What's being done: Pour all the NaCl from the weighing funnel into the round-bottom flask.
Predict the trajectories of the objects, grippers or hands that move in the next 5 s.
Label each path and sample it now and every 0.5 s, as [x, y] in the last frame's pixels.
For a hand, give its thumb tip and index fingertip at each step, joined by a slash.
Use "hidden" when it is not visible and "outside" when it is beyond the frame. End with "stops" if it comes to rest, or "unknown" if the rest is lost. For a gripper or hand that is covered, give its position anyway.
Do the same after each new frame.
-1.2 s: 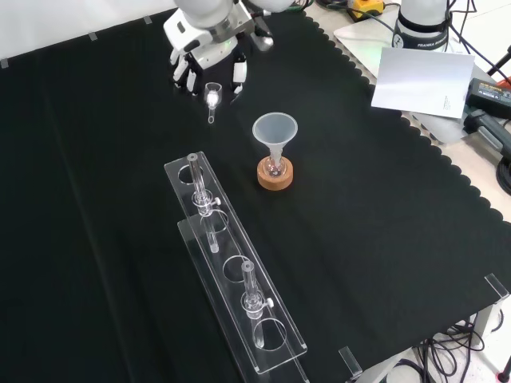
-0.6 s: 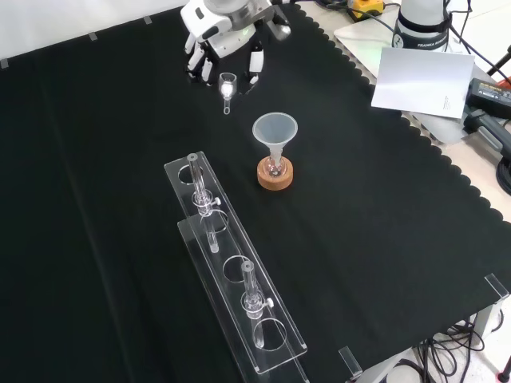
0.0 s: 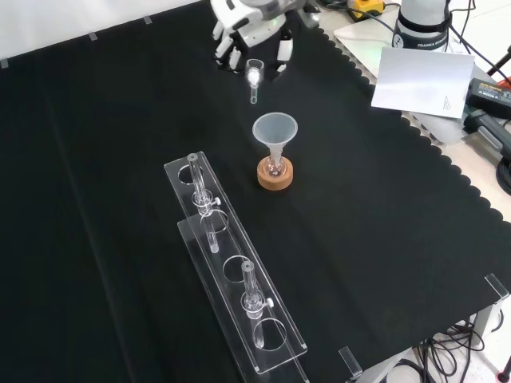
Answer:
glass weighing funnel: [255, 77] [273, 83] [279, 86] [278, 88] [277, 91] [275, 93] [274, 95] [274, 97] [273, 100] [273, 101] hidden
white NaCl powder: [254, 77] [273, 82] [278, 85] [278, 87] [277, 89] [275, 91] [274, 93] [274, 96] hidden hidden [275, 172]
white and black robot hand: [270, 76]/[243, 73] [288, 82]/[261, 80] [293, 84]/[267, 82] [293, 84]/[267, 84] [291, 86]/[266, 87] [289, 87]/[264, 89] [288, 88]/[263, 90] [287, 89]/[263, 92] [287, 91]/[262, 94] [287, 93]/[262, 96] [287, 96]/[262, 99]

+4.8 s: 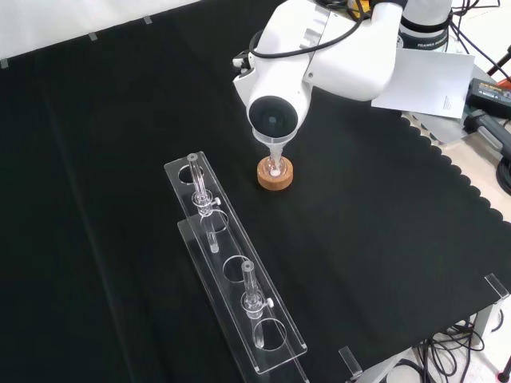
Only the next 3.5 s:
white and black robot hand: [287, 95]/[262, 98] [287, 97]/[263, 101] [287, 101]/[263, 104] [286, 104]/[262, 107] [285, 105]/[261, 108] [286, 102]/[262, 105] [284, 95]/[260, 97] [284, 85]/[259, 86]

